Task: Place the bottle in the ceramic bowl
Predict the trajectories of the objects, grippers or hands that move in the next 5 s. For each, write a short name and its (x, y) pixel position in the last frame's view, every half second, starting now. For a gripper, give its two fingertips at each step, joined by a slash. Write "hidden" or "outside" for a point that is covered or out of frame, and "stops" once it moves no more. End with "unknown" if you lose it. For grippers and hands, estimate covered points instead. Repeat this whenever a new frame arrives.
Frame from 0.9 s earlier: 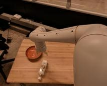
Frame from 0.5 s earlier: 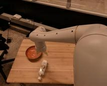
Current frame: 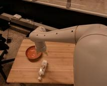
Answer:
robot's right gripper: (38, 57)/(48, 56) (38, 57)/(48, 55) (38, 57)/(48, 55) (39, 58)/(49, 56) (40, 61)/(50, 59) (40, 63)/(50, 62) (40, 66)/(50, 64) (40, 67)/(50, 66) (39, 69)/(48, 67) stops

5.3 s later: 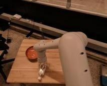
clear plastic bottle: (43, 69) (43, 69) (43, 70) (43, 70) (43, 67) (41, 61) (37, 57) (34, 55) (32, 52) (32, 52) (34, 52)
robot's right gripper: (39, 69)/(49, 67) (40, 69)/(49, 67) (39, 69)/(49, 67) (42, 69)/(45, 68) (43, 66)/(44, 66) (42, 60)/(43, 59) (38, 56)/(38, 55) (34, 53)/(34, 53) (29, 52)/(35, 50) (26, 51)/(37, 48) (26, 51)/(37, 48)

